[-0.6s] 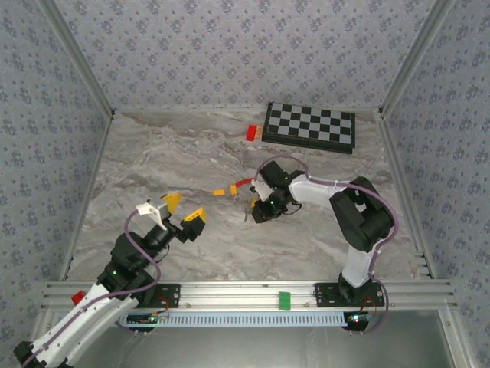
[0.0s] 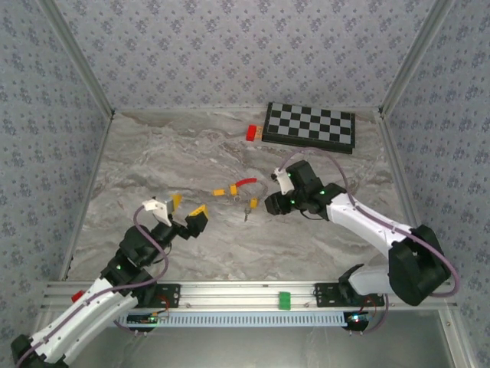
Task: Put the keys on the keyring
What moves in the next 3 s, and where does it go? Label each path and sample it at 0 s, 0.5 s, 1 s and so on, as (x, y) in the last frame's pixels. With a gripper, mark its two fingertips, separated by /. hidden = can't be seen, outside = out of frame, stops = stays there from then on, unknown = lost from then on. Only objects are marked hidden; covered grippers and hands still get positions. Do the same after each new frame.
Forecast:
robot's left gripper: (182, 196)/(204, 205) (174, 187)/(201, 186) (140, 184)/(170, 177) (123, 189)/(150, 179) (121, 188)/(148, 179) (135, 179)/(161, 174) (135, 179)/(161, 175)
robot's right gripper: (267, 205)/(276, 201) (289, 191)/(314, 188) (320, 176)/(349, 178) (329, 179)/(357, 183) (329, 178)/(357, 181) (328, 171)/(355, 172) (329, 174)/(355, 176)

